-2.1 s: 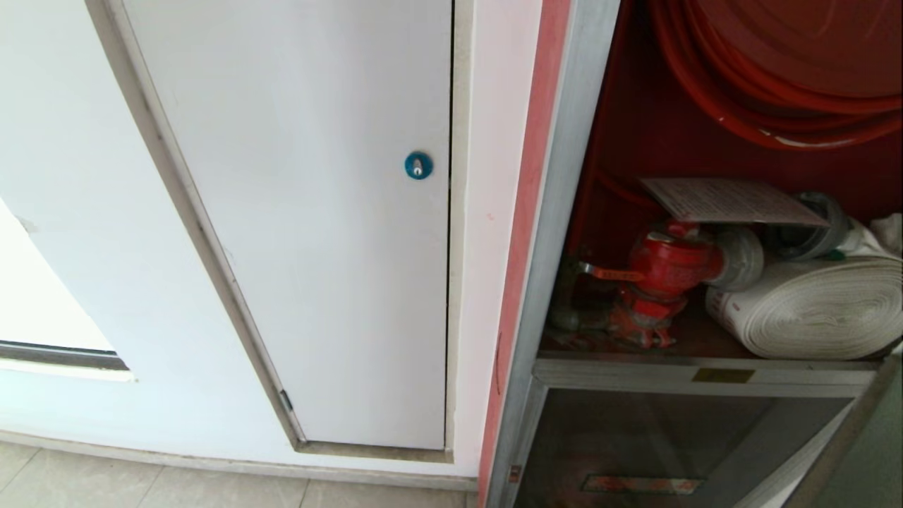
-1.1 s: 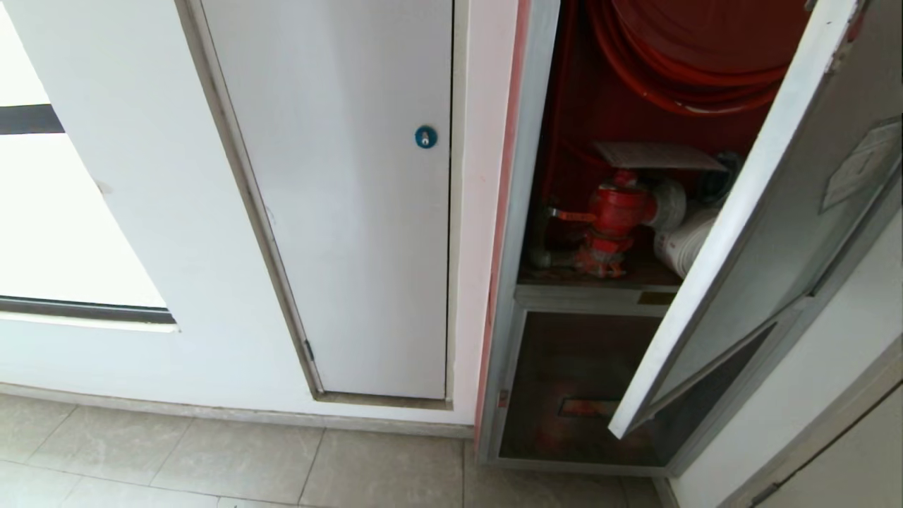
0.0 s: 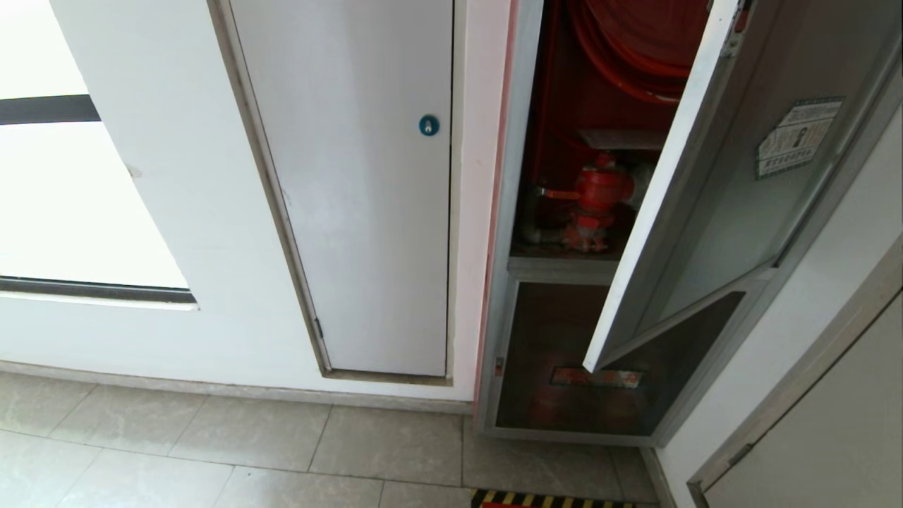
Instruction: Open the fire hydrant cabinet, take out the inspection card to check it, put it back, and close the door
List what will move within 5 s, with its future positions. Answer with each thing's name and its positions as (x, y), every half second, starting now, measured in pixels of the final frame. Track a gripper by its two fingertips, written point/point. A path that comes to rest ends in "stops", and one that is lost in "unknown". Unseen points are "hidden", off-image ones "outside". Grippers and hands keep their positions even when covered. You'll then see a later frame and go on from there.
robot's right gripper: outside outside outside outside outside (902, 326)/outside (693, 255)/(694, 255) (617, 181)/(618, 181) (632, 147)/(634, 146) (631, 120)/(632, 120) (625, 93)/(626, 93)

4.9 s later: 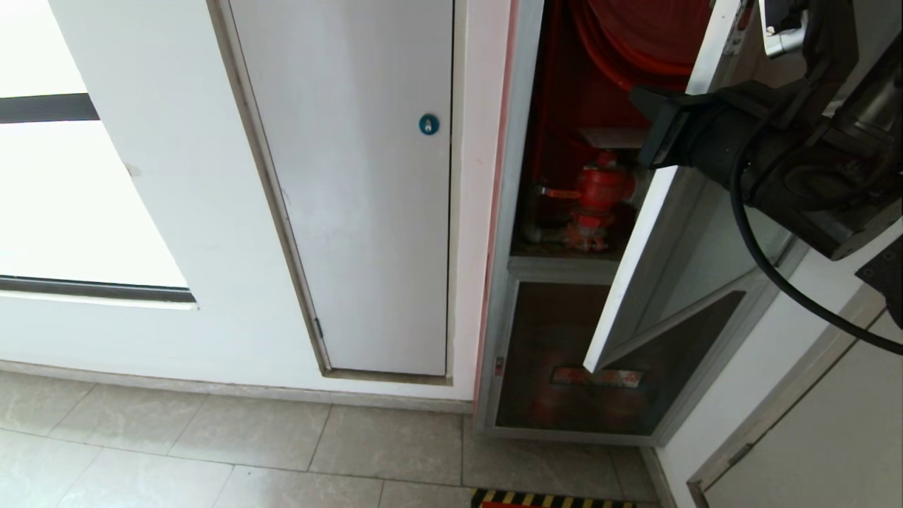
metal-framed glass cabinet door: (742, 158) (744, 159) (745, 159) (749, 160) (757, 163) (772, 172) (792, 183) (797, 187) (806, 198) (815, 208) (823, 224)
robot's right gripper: (626, 92)/(627, 92) (636, 86)/(637, 85) (646, 88)/(648, 87) (672, 76)/(674, 76) (690, 77)/(692, 77) (719, 80)/(722, 80) (742, 72)/(745, 72) (754, 69)/(756, 68) (766, 72)/(768, 72) (791, 79)/(793, 79) (825, 91)/(828, 91)

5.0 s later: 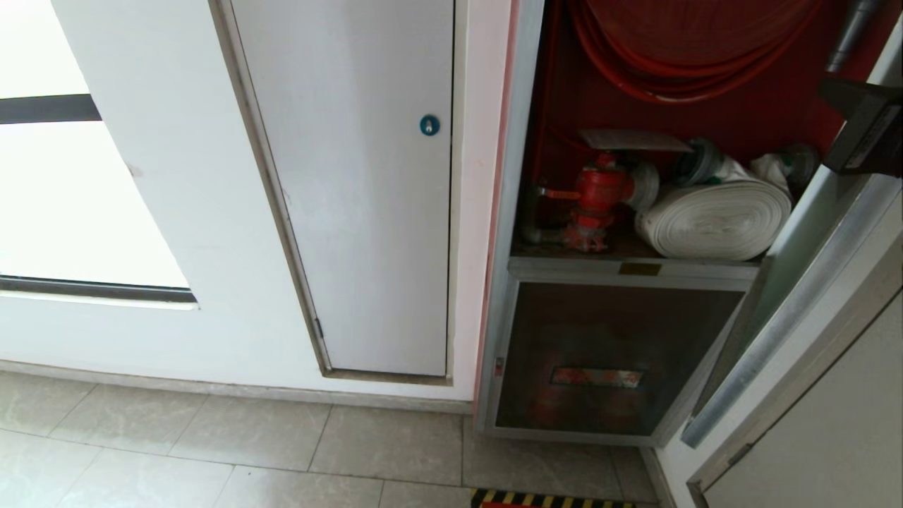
metal-framed glass cabinet door: (823, 224) (831, 242) (837, 259) (844, 271) (850, 280) (853, 284) (857, 283) (859, 277) (861, 270) (861, 262) (861, 258)
robot's right gripper: (825, 91)/(828, 91) (854, 100)/(856, 100) (889, 112)/(891, 112) outside outside outside stops

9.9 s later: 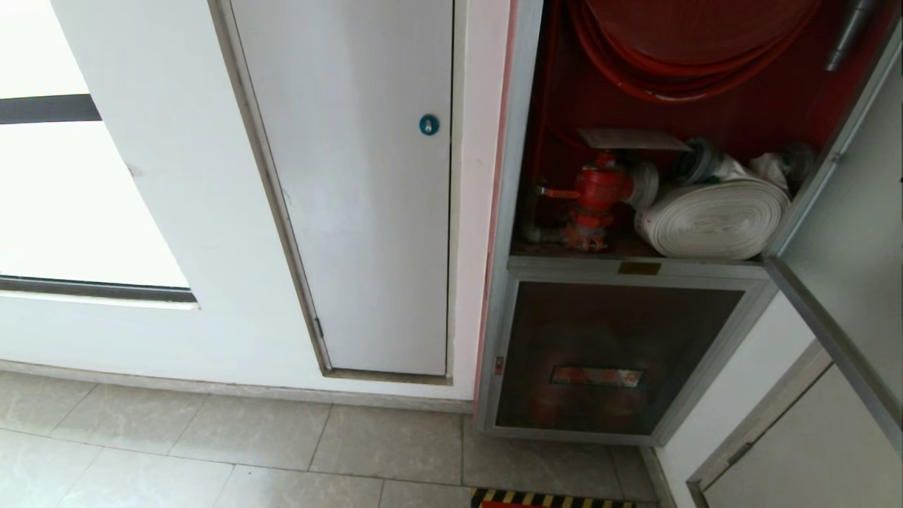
metal-framed glass cabinet door: (861, 248) (861, 249) (864, 255) (874, 291) (885, 325) hidden hidden hidden hidden hidden hidden
white printed inspection card: (635, 140) (635, 140) (639, 144) (667, 160) (702, 180) (748, 208) (792, 234) stops

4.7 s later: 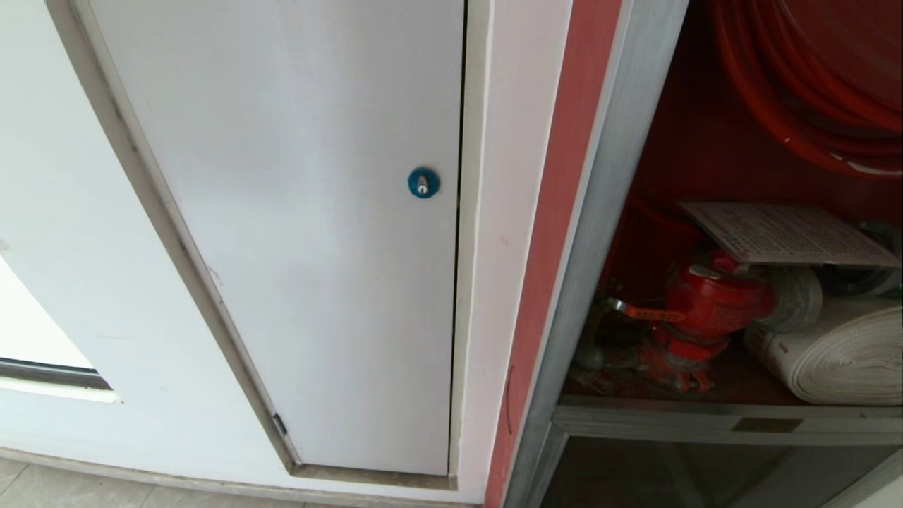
robot's right gripper: outside outside outside outside outside outside (880, 329)/outside (858, 315)/outside (836, 303)/(889, 222) (846, 265)/(865, 239) (850, 258)/(852, 256)

